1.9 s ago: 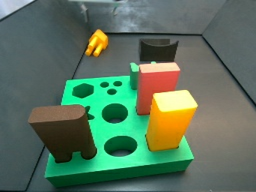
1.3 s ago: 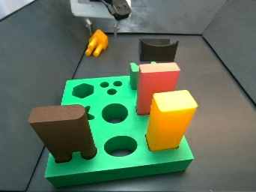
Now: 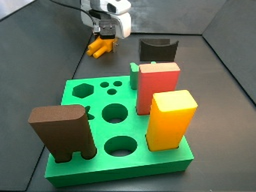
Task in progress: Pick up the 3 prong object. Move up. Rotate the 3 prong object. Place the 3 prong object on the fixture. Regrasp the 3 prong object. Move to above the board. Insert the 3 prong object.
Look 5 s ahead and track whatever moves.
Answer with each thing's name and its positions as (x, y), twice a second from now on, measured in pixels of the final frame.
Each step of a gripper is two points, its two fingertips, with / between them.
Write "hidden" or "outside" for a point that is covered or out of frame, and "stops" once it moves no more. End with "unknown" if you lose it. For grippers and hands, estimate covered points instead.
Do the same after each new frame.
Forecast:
orange three-prong object: (102, 45) (101, 45) (101, 45) (101, 39) (104, 29) (108, 18) (106, 18) (105, 18) (104, 17) (107, 16) (109, 16)
gripper: (115, 51)/(99, 45) (112, 48)/(104, 46) (111, 48)/(103, 45) (110, 45)/(102, 43) (112, 34)/(104, 32) (118, 25)/(110, 23) (117, 26)/(111, 23) (115, 27)/(113, 23) (113, 27)/(115, 23) (112, 26)/(116, 23) (110, 26)/(118, 23)

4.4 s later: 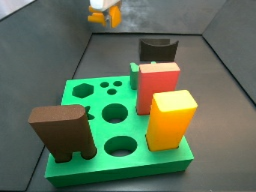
orange three-prong object: (106, 16) (109, 16) (111, 15) (112, 15) (113, 20) (113, 32) (114, 40) stops
gripper: (112, 26)/(116, 23) (110, 26)/(118, 23) (109, 25)/(118, 24) (109, 25)/(119, 24) (109, 26)/(119, 26) (109, 40)/(119, 40) (104, 48)/(125, 48) (104, 37)/(125, 37) (102, 21)/(126, 21) (102, 25)/(124, 22) (104, 27)/(122, 21)

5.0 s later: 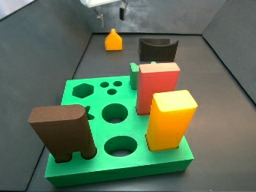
orange three-prong object: (114, 40) (114, 40) (114, 40) (114, 40) (114, 40) (114, 40) (114, 40) (114, 40) (114, 40) (113, 40) (113, 35)
gripper: (104, 27)/(122, 21) (107, 28)/(119, 20) (112, 28)/(115, 19) (116, 28)/(111, 19) (120, 27)/(107, 20) (123, 26)/(104, 21) (124, 25)/(103, 22) (125, 24)/(102, 24) (124, 35)/(102, 35) (124, 47)/(103, 47) (119, 47)/(110, 46)

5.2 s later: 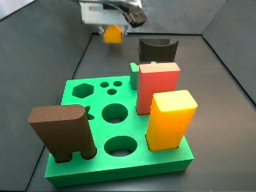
orange three-prong object: (113, 34) (113, 19) (112, 6) (114, 1) (126, 1) (140, 2) (152, 2) (160, 2) (161, 4) (160, 9) (159, 29)
gripper: (119, 42)/(110, 41) (119, 29)/(109, 29) (119, 13)/(108, 13) (120, 0)/(109, 1) (134, 5)/(122, 6) (148, 8)/(135, 9) (160, 8)/(147, 9) (169, 5)/(156, 7) (169, 5)/(157, 6) (168, 13)/(156, 13) (166, 35)/(155, 35)

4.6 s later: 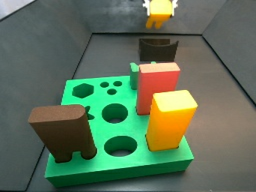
orange three-prong object: (159, 12) (159, 33) (160, 34) (160, 38) stops
gripper: (167, 18)/(156, 18) (166, 39)/(155, 39) (166, 40)/(156, 40) (174, 38)/(150, 38) (179, 18)/(153, 18) (184, 4)/(155, 2) (184, 2)/outside (182, 2)/outside (181, 0)/outside outside outside

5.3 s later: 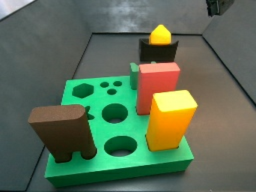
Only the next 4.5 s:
orange three-prong object: (160, 38) (160, 38) (159, 38) (159, 38) (158, 33) (156, 18) (155, 3) hidden hidden hidden
gripper: outside (173, 15)/(147, 15) (170, 33)/(146, 33) (169, 43)/(146, 43) (162, 39)/(151, 38) (161, 21)/(149, 20) (162, 1)/outside outside outside outside

